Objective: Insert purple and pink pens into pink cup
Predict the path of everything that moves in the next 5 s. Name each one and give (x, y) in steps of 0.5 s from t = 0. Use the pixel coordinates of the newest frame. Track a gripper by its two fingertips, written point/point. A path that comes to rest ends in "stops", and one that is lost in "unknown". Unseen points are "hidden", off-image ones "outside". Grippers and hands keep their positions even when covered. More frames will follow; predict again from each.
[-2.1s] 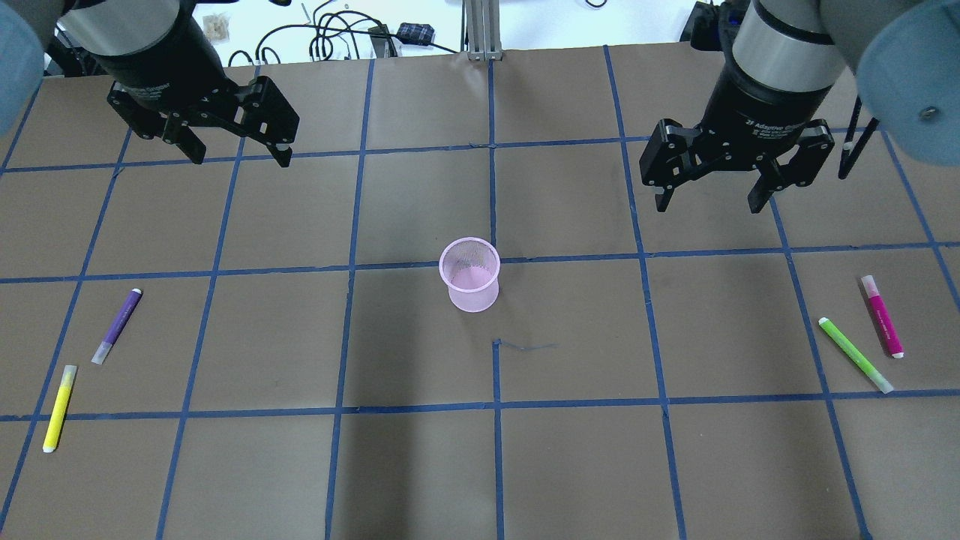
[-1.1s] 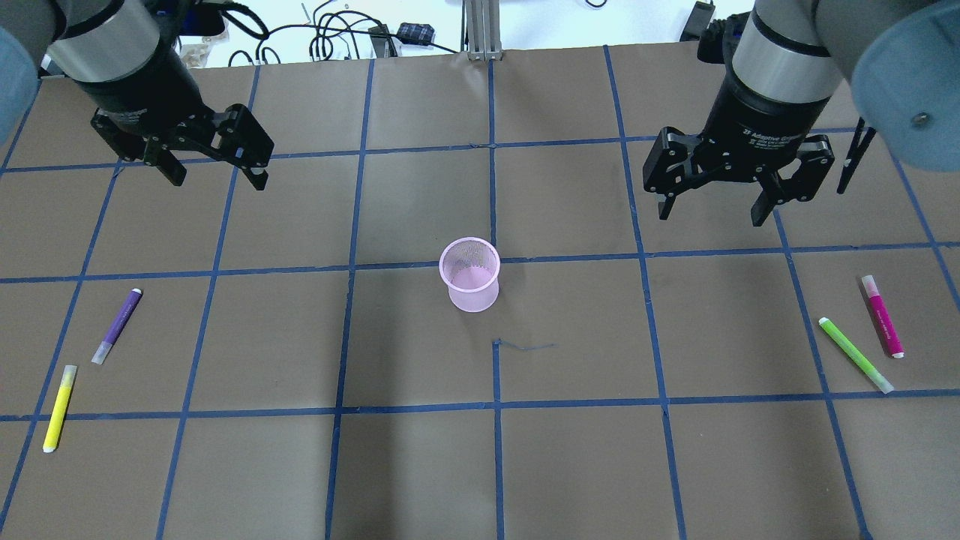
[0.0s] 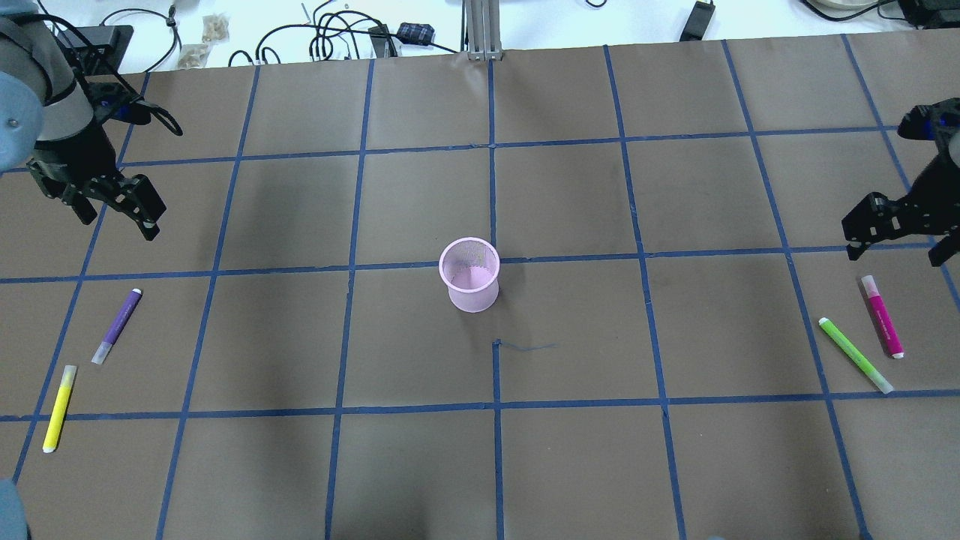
purple pen: (117, 327) (117, 327) (117, 327) (117, 327) (117, 327) (117, 327) (117, 327) (117, 327) (117, 327) (115, 324) (112, 306)
pink pen: (883, 316) (883, 316) (883, 316) (883, 316) (883, 316) (884, 316) (895, 314) (897, 282) (768, 214) (588, 206) (497, 215)
robot's left gripper: (94, 222)/(152, 237) (88, 266)/(139, 275) (87, 290)/(135, 300) (97, 288)/(143, 300) (106, 288)/(150, 299) (120, 289)/(159, 297) (120, 290)/(158, 299) (109, 297)/(153, 308) (110, 300)/(148, 310) (126, 303)/(134, 305) (122, 284)/(130, 287)
robot's right gripper: (853, 255)/(929, 261) (887, 282)/(953, 286) (877, 308)/(935, 315) (866, 326)/(916, 334) (866, 331)/(909, 337) (874, 332)/(900, 336) (890, 332)/(900, 333) (907, 299)/(919, 300) (770, 230)/(780, 234) (565, 209)/(574, 218) (468, 218)/(474, 229)

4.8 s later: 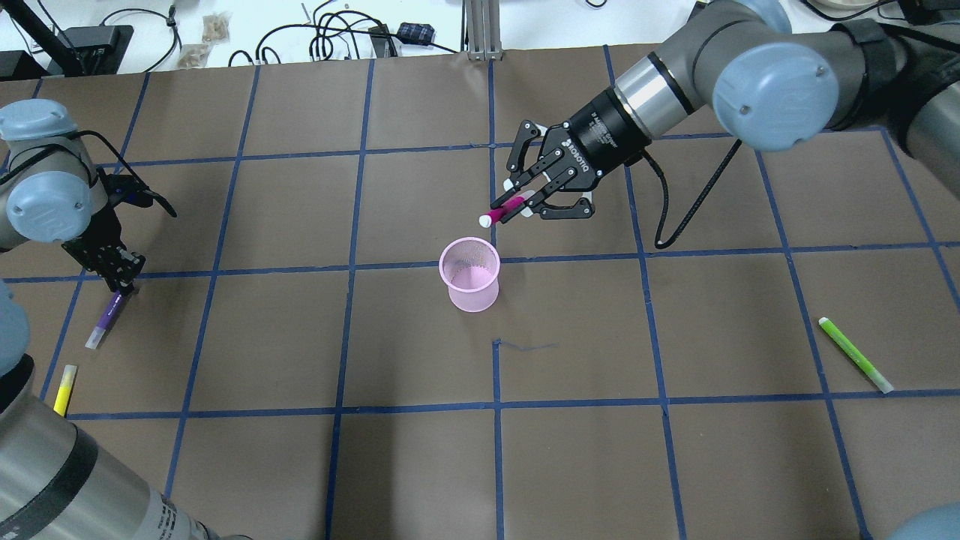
purple pen: (110, 312) (116, 294) (121, 285) (131, 279) (141, 274) (157, 258) (194, 237) (309, 200) (403, 182) (434, 208) (449, 224)
pink pen: (511, 206) (471, 233) (463, 250) (462, 258) (461, 266) (468, 272) stops
robot's left gripper: (120, 291)/(129, 293) (127, 271)/(135, 274) (130, 260)/(138, 263) (134, 257)/(143, 259) (152, 246)/(160, 249) (160, 238)/(169, 241) (195, 204)/(203, 207) (294, 156)/(303, 159) (409, 141)/(420, 143) (430, 173)/(442, 174) (442, 188)/(453, 189)
robot's right gripper: (492, 210)/(499, 220) (446, 234)/(451, 245) (438, 251)/(442, 262) (437, 260)/(441, 271) (438, 267)/(442, 278) (437, 245)/(454, 290) (470, 187)/(500, 243) (543, 157)/(586, 210) (618, 171)/(687, 197) (642, 163)/(718, 172) (645, 161)/(722, 160)

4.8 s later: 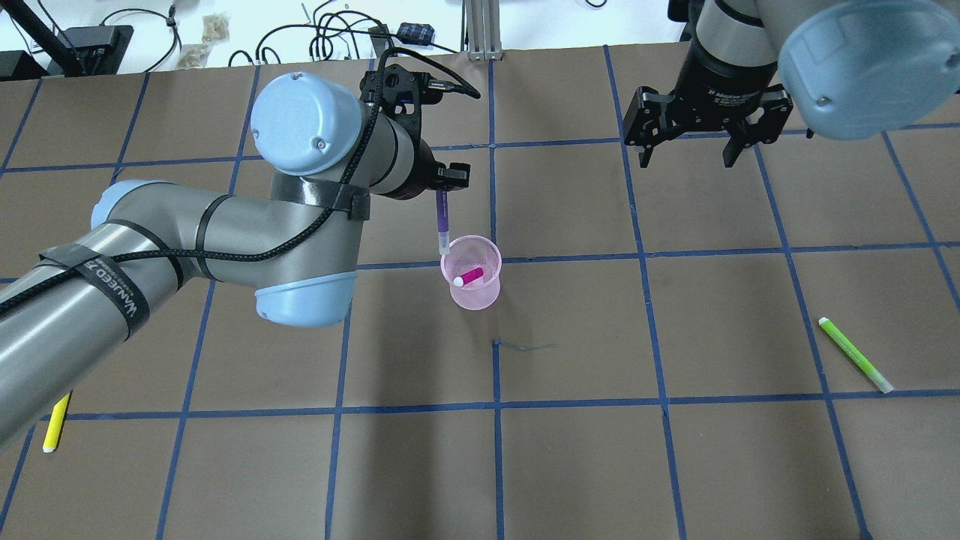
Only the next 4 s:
purple pen: (442, 219) (460, 233) (461, 233) (460, 232) (460, 234) (461, 242) (466, 253) stops
robot's left gripper: (437, 183)/(448, 184) (456, 200)/(467, 200) (459, 200)/(469, 201) (456, 192)/(467, 193) (457, 200)/(468, 202) (459, 212)/(469, 214) (445, 212)/(472, 217) (416, 170)/(476, 178) (335, 161)/(402, 163)

